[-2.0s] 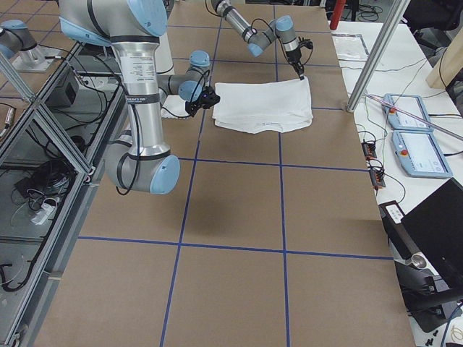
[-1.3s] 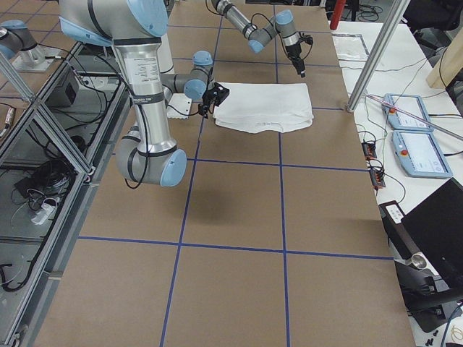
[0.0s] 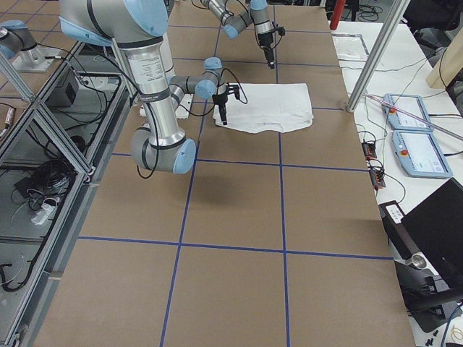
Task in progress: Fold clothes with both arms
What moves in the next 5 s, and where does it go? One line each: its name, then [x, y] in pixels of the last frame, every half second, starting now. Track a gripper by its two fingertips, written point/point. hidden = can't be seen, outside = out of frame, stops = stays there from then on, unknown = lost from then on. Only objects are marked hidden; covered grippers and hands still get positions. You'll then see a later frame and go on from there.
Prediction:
robot's left gripper: [271, 67]/[273, 70] [270, 66]/[272, 69] [265, 67]/[267, 70] [261, 63]/[262, 66] [254, 63]/[255, 65] [250, 65]/[251, 67] stops
robot's right gripper: [224, 114]/[225, 125] [224, 124]/[226, 134] [226, 118]/[224, 130] [240, 111]/[240, 122] [258, 111]/[259, 121] [266, 122]/[269, 132] [265, 117]/[268, 127] [256, 109]/[258, 119] [253, 112]/[256, 122] [259, 122]/[262, 131] [259, 127]/[263, 137]

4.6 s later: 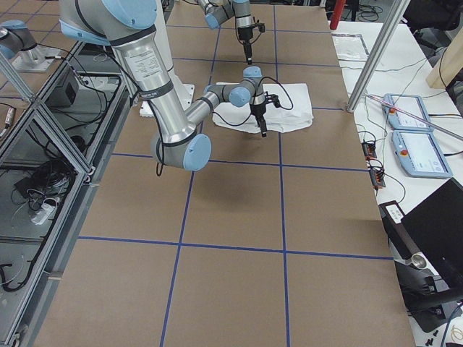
robot's left gripper: [249, 63]/[250, 66] [248, 62]/[249, 64] [248, 61]/[249, 64] [248, 61]/[249, 64] [248, 61]/[249, 64] [247, 61]/[249, 63] [247, 60]/[249, 63] [247, 60]/[248, 63] [247, 59]/[248, 61] [245, 57]/[246, 59] [239, 61]/[241, 63]
robot's right gripper: [260, 127]/[264, 136] [259, 123]/[262, 134] [262, 113]/[263, 124] [275, 111]/[277, 120] [286, 117]/[288, 125] [293, 127]/[297, 137] [287, 110]/[289, 121] [266, 102]/[262, 115] [253, 100]/[244, 112] [234, 105]/[222, 115] [222, 115]/[209, 124]

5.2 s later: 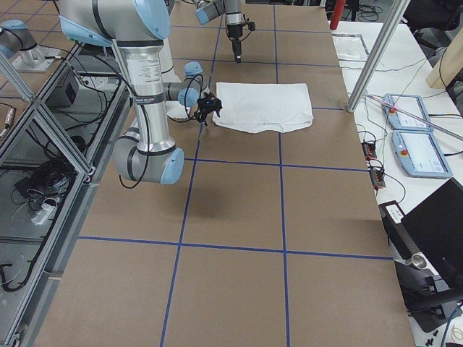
white garment: [263, 107] [263, 107] [263, 107] [263, 107] [264, 107] [265, 107] [265, 107] [265, 107] [265, 107] [265, 107] [253, 104]
robot's left gripper: [237, 62]/[239, 64] [235, 63]/[237, 65] [235, 62]/[237, 65] [234, 62]/[236, 65] [233, 63]/[235, 66] [215, 74]/[218, 77] [214, 78]/[217, 82] [216, 81]/[219, 85] [217, 83]/[220, 87] [218, 86]/[219, 87] [217, 79]/[217, 79]
robot's right gripper: [219, 117]/[207, 125] [218, 119]/[209, 125] [222, 120]/[213, 126] [223, 119]/[215, 125] [220, 120]/[219, 121] [220, 118]/[219, 118] [220, 117]/[219, 118] [220, 117]/[219, 118] [220, 118]/[219, 118] [219, 117]/[219, 118] [216, 114]/[215, 115]

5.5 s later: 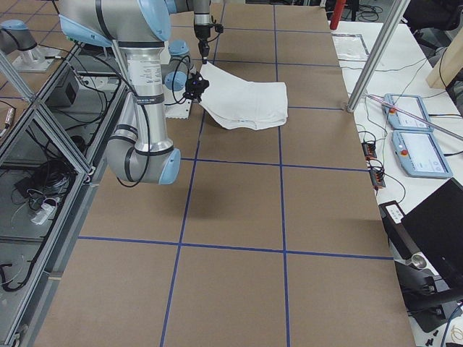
white garment: [242, 100] [249, 102] [256, 103] [259, 104] [263, 105] stops
robot's left gripper: [205, 65]/[205, 65] [222, 58]/[222, 58] [255, 69]/[256, 69] [270, 73]/[271, 73] [278, 72]/[280, 74] [285, 67]/[287, 70] [284, 53]/[283, 56] [285, 25]/[282, 28] [287, 8]/[282, 12] outside/[282, 5] outside/[279, 1]
robot's right gripper: [201, 102]/[200, 102] [218, 94]/[217, 95] [255, 100]/[254, 100] [277, 104]/[276, 105] [290, 110]/[285, 114] [303, 119]/[295, 131] [306, 144]/[301, 159] [306, 181]/[306, 201] [290, 210]/[292, 234] [283, 213]/[285, 238] [279, 206]/[282, 230]

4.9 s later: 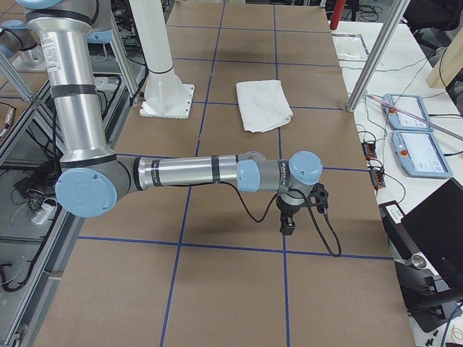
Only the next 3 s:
robot's right gripper: [280, 206]/[283, 230] [277, 201]/[281, 225] [273, 198]/[276, 221] [272, 199]/[276, 223] [270, 204]/[274, 227] [270, 204]/[274, 227] [270, 199]/[275, 222]

